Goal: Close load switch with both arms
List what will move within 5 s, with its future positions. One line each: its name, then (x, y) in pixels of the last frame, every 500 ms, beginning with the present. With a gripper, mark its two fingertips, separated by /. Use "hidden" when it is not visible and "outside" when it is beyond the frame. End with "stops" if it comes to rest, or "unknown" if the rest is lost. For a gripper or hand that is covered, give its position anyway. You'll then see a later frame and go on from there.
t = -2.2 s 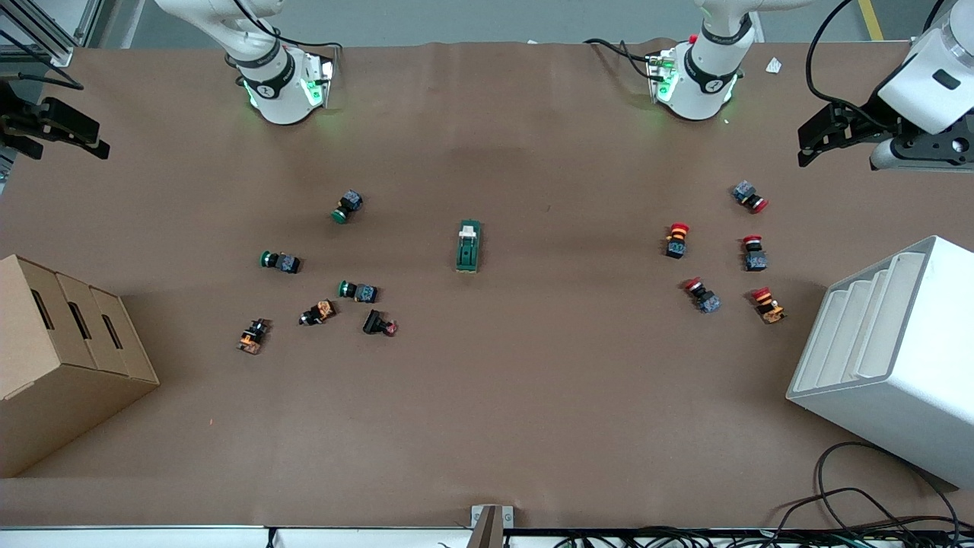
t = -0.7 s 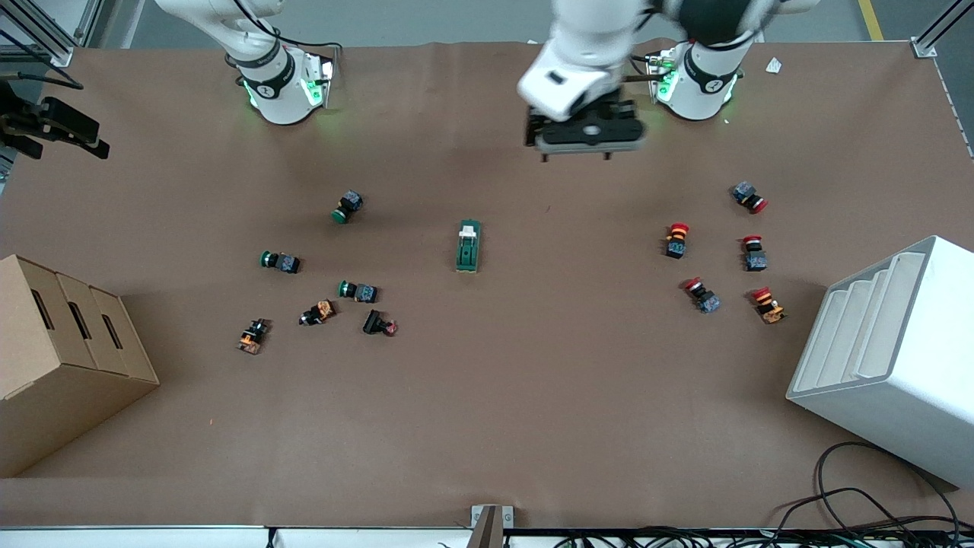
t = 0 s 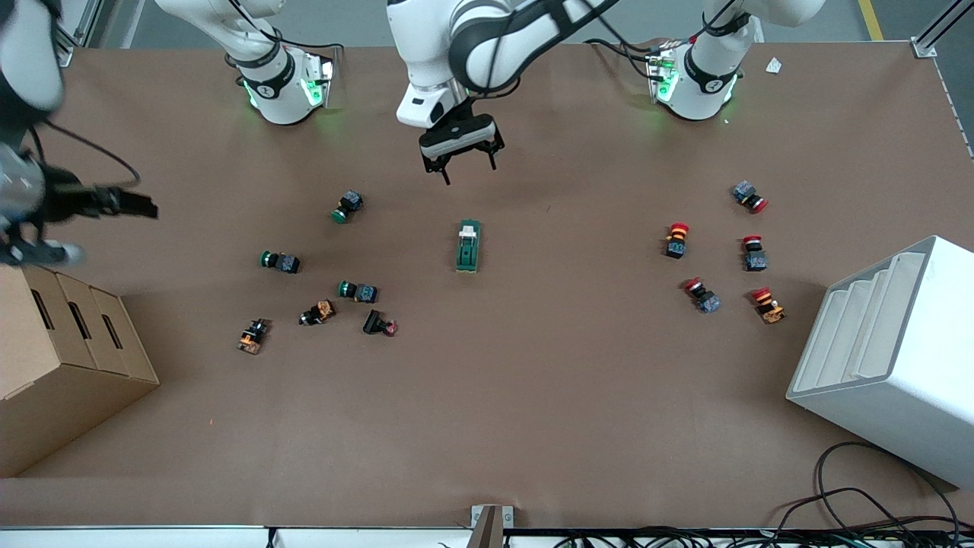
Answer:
robot's left gripper: (449, 182)/(491, 168) (439, 202)/(477, 189) (441, 216)/(478, 209) (452, 221)/(488, 218) stops
robot's right gripper: (99, 211)/(153, 211) (182, 242)/(230, 250) (335, 241)/(374, 264) (437, 248)/(467, 274) (459, 238)/(488, 261) (459, 226)/(488, 248) (470, 222)/(498, 244) (472, 224)/(499, 247) (472, 237)/(499, 261) (471, 248)/(497, 273) (472, 254)/(497, 280)

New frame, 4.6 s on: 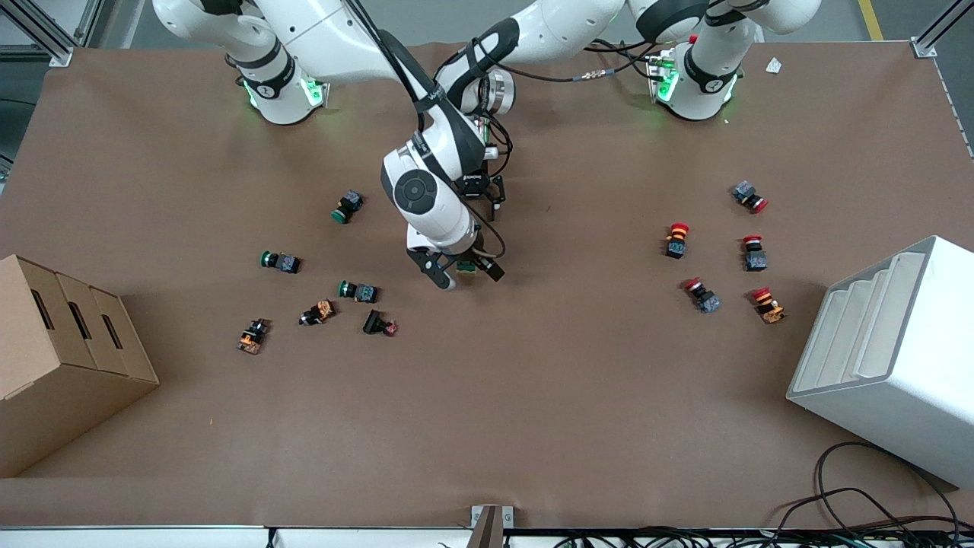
robot's left gripper: (456, 223)/(492, 222) (456, 223)/(492, 222) (456, 223)/(492, 222) (456, 223)/(492, 222) (456, 223)/(492, 222) (456, 223)/(492, 222) (453, 220)/(488, 215) (437, 219)/(474, 209) (439, 217)/(483, 204) (502, 222)/(555, 207) (616, 228)/(675, 207)
robot's right gripper: (472, 250)/(498, 274) (472, 255)/(497, 281) (470, 257)/(490, 289) (467, 258)/(487, 291) (420, 284)/(442, 320) (314, 297)/(353, 316) (145, 288)/(199, 290) (41, 256)/(100, 258) (60, 257)/(118, 257) (49, 243)/(110, 241) (44, 215)/(107, 213)

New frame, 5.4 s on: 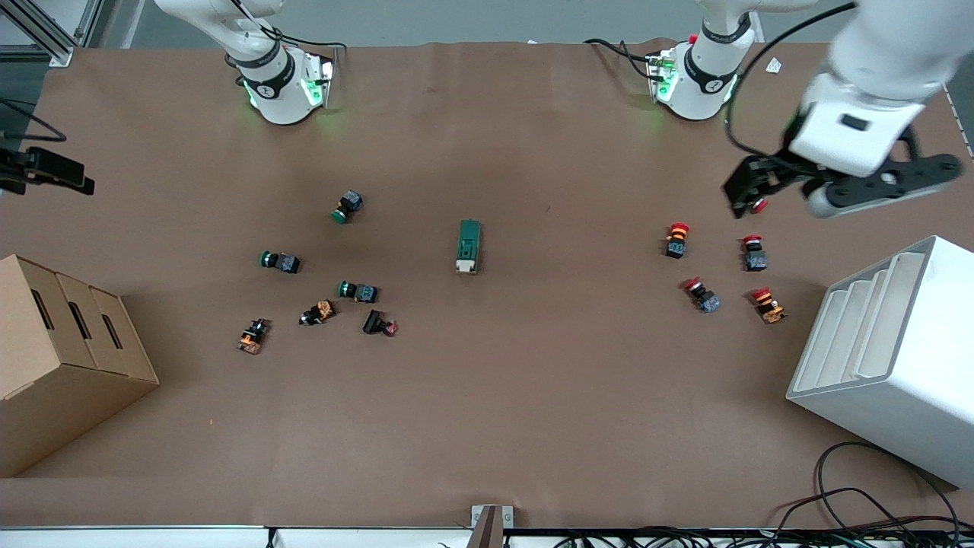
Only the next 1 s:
robot's left gripper: (738, 212)/(803, 196) (797, 191)/(866, 189) (814, 163)/(882, 166)
robot's right gripper: (27, 189)/(91, 188) (31, 158)/(94, 156) (31, 158)/(94, 157)

